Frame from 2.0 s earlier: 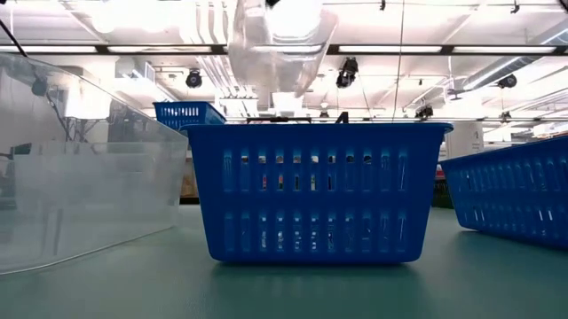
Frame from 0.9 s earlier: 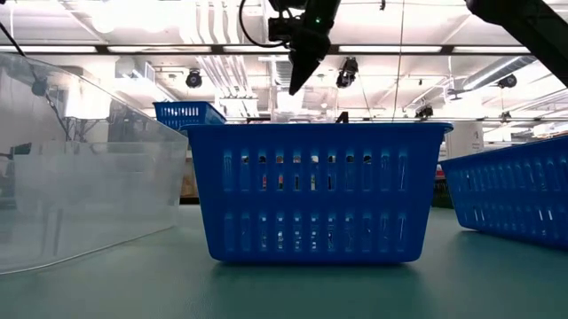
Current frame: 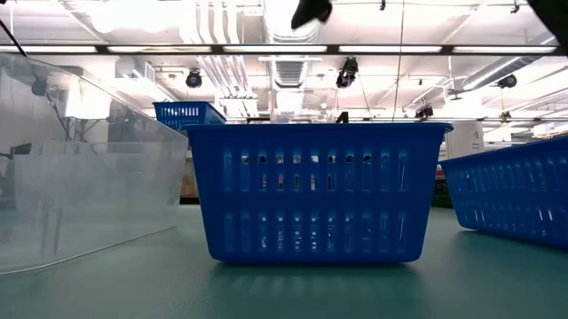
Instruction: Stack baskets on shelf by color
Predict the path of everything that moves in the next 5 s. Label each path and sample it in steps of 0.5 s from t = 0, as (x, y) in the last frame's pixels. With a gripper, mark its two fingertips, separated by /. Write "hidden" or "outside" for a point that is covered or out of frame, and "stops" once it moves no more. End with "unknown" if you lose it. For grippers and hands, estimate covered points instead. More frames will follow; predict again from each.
robot's right gripper: (284, 24)/(283, 30) outside (318, 13)/(313, 17) (349, 3)/(344, 7) outside/(353, 7) outside/(347, 19) outside/(342, 14) outside/(338, 8) outside outside (243, 3)/(238, 11)

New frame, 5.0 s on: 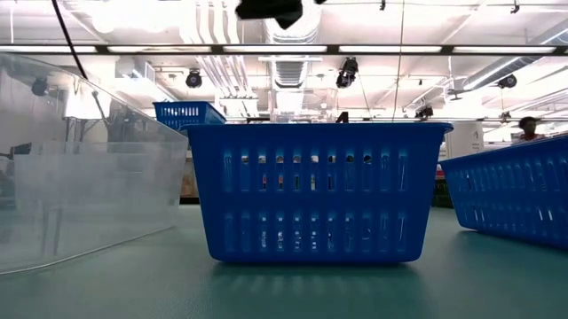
clear plastic bin: (78, 165) (87, 169) (94, 173) (94, 175) (99, 176) (108, 177) (113, 177) (115, 177) (141, 177) (196, 142) (238, 57)
robot's left gripper: outside outside outside outside outside outside outside (97, 32)/(97, 32) outside outside outside
robot's right gripper: (243, 3)/(238, 11) (239, 47)/(239, 47) (240, 112)/(240, 112) (241, 147)/(241, 147) (246, 112)/(246, 112) (228, 133)/(228, 133) (239, 89)/(239, 90) (203, 91)/(191, 95) (196, 130)/(187, 131) (196, 109)/(196, 109) (221, 9)/(221, 9)

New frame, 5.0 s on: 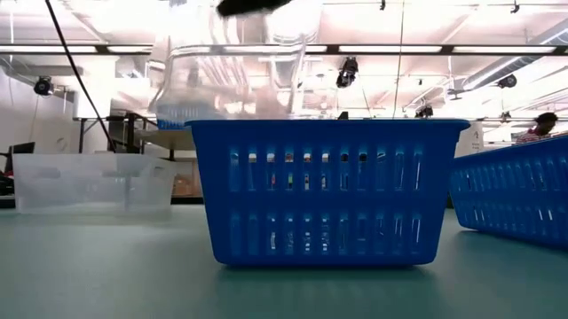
clear plastic bin: (238, 57) (279, 9) (300, 34) (302, 60) (302, 81) (302, 85) (301, 87) (301, 90) (303, 94) (304, 99) (305, 100)
robot's right gripper: (221, 9)/(221, 9) outside (278, 0)/(278, 0) (278, 34)/(278, 34) (277, 53)/(277, 53) (277, 57)/(277, 57) (278, 56)/(278, 57) (281, 45)/(281, 47) (261, 47)/(261, 47) (258, 81)/(258, 81) (272, 22)/(272, 22)

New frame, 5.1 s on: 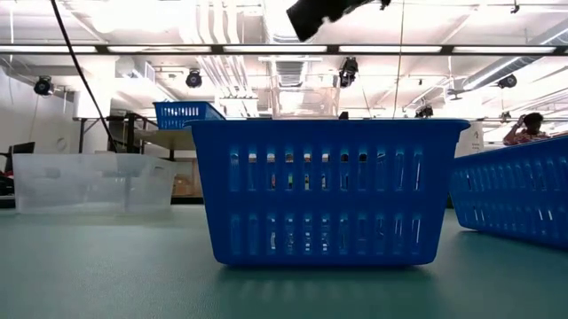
black slotted basket: hidden hidden hidden hidden hidden hidden hidden (144, 12) (172, 31) (225, 66) (233, 84)
robot's left gripper: outside (165, 3)/(165, 3) outside outside outside outside outside outside outside (218, 48)/(218, 48) (230, 71)/(230, 71)
robot's right gripper: (278, 15)/(278, 15) (324, 4)/(324, 4) outside outside outside outside outside outside outside outside outside

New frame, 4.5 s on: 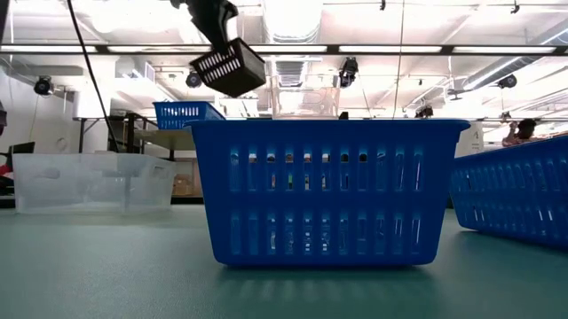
black slotted basket: (229, 68) (233, 85) (237, 102) (240, 115) stops
robot's left gripper: (219, 50)/(219, 50) (230, 72)/(230, 72) (239, 87)/(239, 87) (207, 76)/(205, 76) (188, 97)/(188, 97) (192, 103)/(192, 103) (197, 88)/(197, 88) outside outside outside outside

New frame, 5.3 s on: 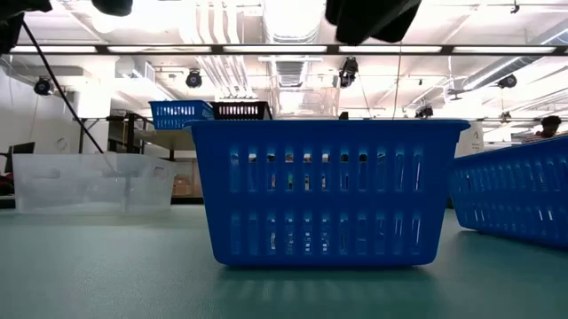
blue slotted basket: (326, 191) (326, 190) (302, 160) (213, 62) (211, 65) (208, 67) (205, 73) (197, 90) (190, 108) stops
robot's right gripper: outside/(347, 17) (388, 109)/(373, 128) (363, 121)/(363, 121) outside outside (195, 17)/(195, 17) (198, 60)/(198, 60) (198, 72)/(198, 72) (195, 71)/(201, 73) (187, 49)/(187, 49) outside

